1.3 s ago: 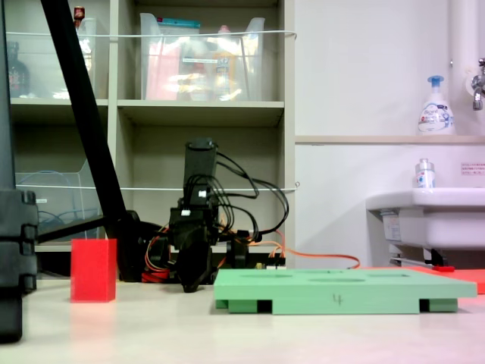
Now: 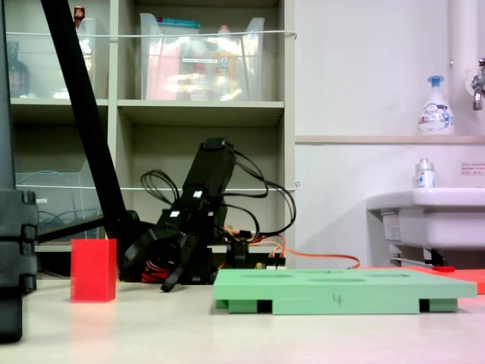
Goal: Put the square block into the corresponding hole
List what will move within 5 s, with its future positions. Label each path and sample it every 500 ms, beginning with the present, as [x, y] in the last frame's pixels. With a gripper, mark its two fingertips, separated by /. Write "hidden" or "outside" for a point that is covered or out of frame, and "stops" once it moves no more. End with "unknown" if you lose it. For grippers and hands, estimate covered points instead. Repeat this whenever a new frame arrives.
red square block: [93, 271] [93, 271] [93, 271] [93, 271] [94, 271] [98, 270] [105, 268] [111, 253] [185, 222] [299, 201] [350, 228]
gripper: [170, 321]/[173, 299] [173, 263]/[182, 259] [165, 214]/[179, 204] [151, 219]/[164, 221] [140, 238]/[150, 247] [138, 259]/[145, 269] [143, 267]/[148, 277] [144, 258]/[147, 268] [171, 210]/[191, 206] [260, 208]/[299, 206] [318, 238]/[355, 237]

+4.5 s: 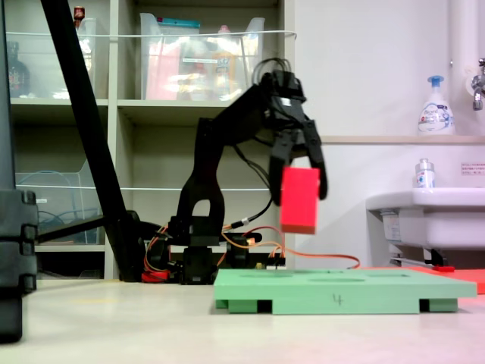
red square block: [299, 201] [350, 228] [365, 239] [378, 240] [385, 251] [389, 264] [387, 270] stops
gripper: [260, 208]/[299, 206] [318, 238]/[355, 237] [321, 250]/[358, 249] [336, 255]/[373, 252] [345, 262]/[381, 258] [345, 280]/[383, 277] [313, 273]/[395, 262] [302, 204]/[383, 182] [199, 134]/[249, 75] [174, 230]/[178, 188] [195, 319]/[194, 289]

